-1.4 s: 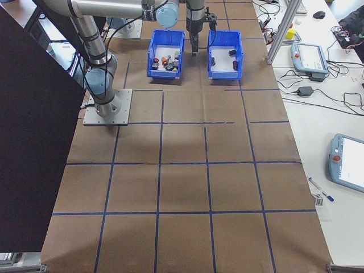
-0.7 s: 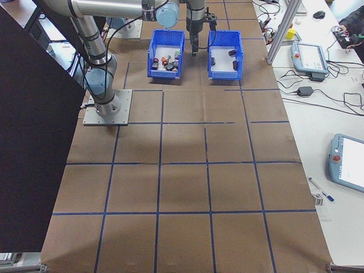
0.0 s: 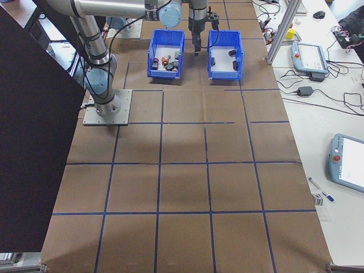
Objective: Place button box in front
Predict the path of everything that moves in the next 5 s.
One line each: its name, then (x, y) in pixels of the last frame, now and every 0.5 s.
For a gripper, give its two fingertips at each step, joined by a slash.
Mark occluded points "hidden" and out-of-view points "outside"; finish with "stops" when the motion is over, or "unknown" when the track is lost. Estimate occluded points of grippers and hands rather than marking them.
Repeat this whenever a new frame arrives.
blue bin of colored buttons: (166, 55) (166, 55) (166, 55) (166, 55) (166, 55) (166, 55) (166, 55) (170, 50) (176, 43) (188, 36) (204, 30)
blue bin of dark cylinders: (225, 55) (225, 55) (225, 55) (225, 55) (225, 55) (225, 55) (225, 55) (230, 54) (236, 52) (241, 61) (245, 76)
left gripper: outside outside outside (146, 22)/(160, 25) (146, 35)/(160, 37) (147, 43)/(160, 46) (148, 45)/(160, 47) (154, 41)/(163, 42) (163, 33)/(167, 34) (175, 26)/(178, 27) (189, 19)/(192, 20)
right gripper: (196, 56)/(197, 48) (199, 47)/(204, 42) (201, 37)/(212, 37) (203, 30)/(219, 32) (205, 36)/(220, 38) (205, 41)/(220, 42) (204, 45)/(218, 46) (209, 45)/(220, 46) (218, 42)/(223, 43) (223, 50)/(226, 51) (226, 64)/(229, 65)

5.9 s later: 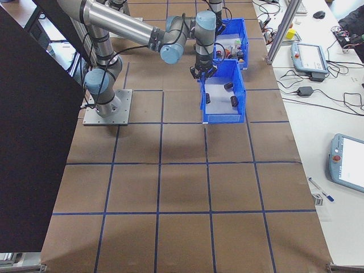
blue bin of colored buttons: (230, 44) (228, 51) (226, 54) stops
blue bin of dark cylinders: (223, 92) (215, 93) (209, 93) (203, 91) (196, 89) (190, 87) (184, 79) (179, 69) (177, 65) (176, 63) (175, 60)
left gripper: (215, 38)/(218, 38) (211, 44)/(214, 44) (210, 47)/(212, 48) (204, 38)/(209, 40) (197, 25)/(205, 29) (189, 12)/(200, 18) outside outside outside outside outside
right gripper: (201, 81)/(205, 81) (193, 82)/(196, 83) (187, 82)/(190, 83) (181, 80)/(185, 81) (175, 78)/(179, 79) (169, 76)/(172, 77) (164, 68)/(167, 69) (160, 59)/(163, 59) (158, 55)/(161, 56) (158, 53)/(161, 54) (158, 51)/(161, 52)

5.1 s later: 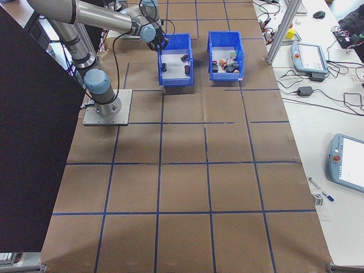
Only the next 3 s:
right gripper: (158, 51)/(161, 52) (157, 52)/(169, 51) (167, 50)/(181, 53) (178, 48)/(190, 55) (186, 47)/(192, 56) (189, 47)/(192, 56) (191, 47)/(191, 55)

